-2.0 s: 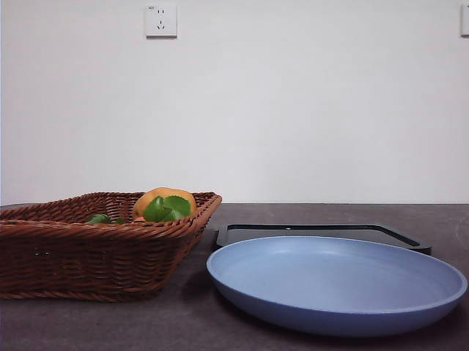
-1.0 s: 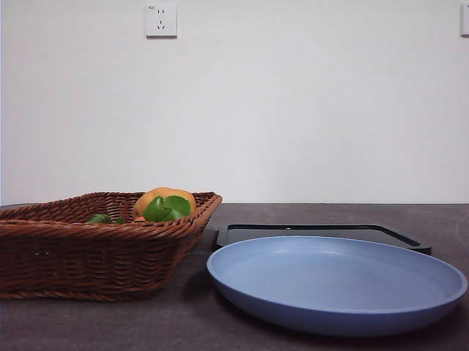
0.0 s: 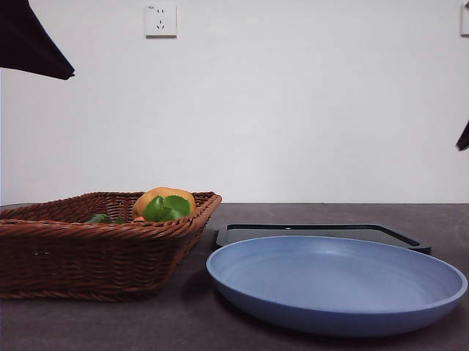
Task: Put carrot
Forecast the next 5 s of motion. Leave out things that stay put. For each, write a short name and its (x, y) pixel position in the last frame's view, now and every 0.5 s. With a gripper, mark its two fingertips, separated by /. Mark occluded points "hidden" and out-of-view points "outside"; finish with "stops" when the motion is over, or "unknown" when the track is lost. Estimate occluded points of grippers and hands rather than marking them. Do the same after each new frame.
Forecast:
blue plate: (336, 284) (336, 284) (347, 263) (377, 205) (391, 176) (392, 173) (389, 181) (376, 186) (378, 193) (358, 236) (313, 225)
carrot with green leaves: (141, 223) (141, 223) (141, 223) (141, 223) (141, 223) (123, 198) (170, 54) (309, 89) (298, 178) (294, 222) (278, 215)
left gripper: (74, 72)/(68, 78) (85, 60)/(59, 89) (100, 83)/(69, 110) (140, 146)/(96, 165) (158, 203)/(112, 215) (152, 205)/(110, 208) (204, 50)/(162, 59) (360, 88)/(307, 101) (355, 175)/(299, 188) (303, 9)/(255, 50) outside
right gripper: (457, 146)/(461, 151) (429, 239)/(452, 251) (421, 276)/(437, 282) outside outside outside outside outside outside (444, 223)/(453, 228) (376, 222)/(383, 222)

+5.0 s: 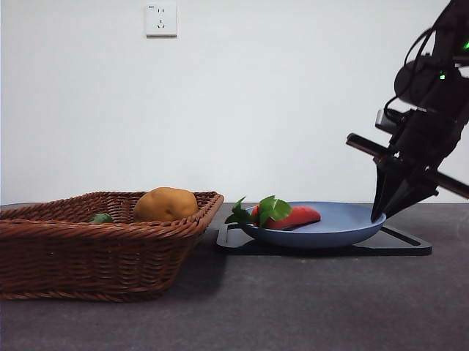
right gripper: (373, 222)/(380, 222) (368, 203)/(392, 212) (355, 62)/(360, 65) (401, 35)/(405, 41) (427, 32)/(431, 40) stops

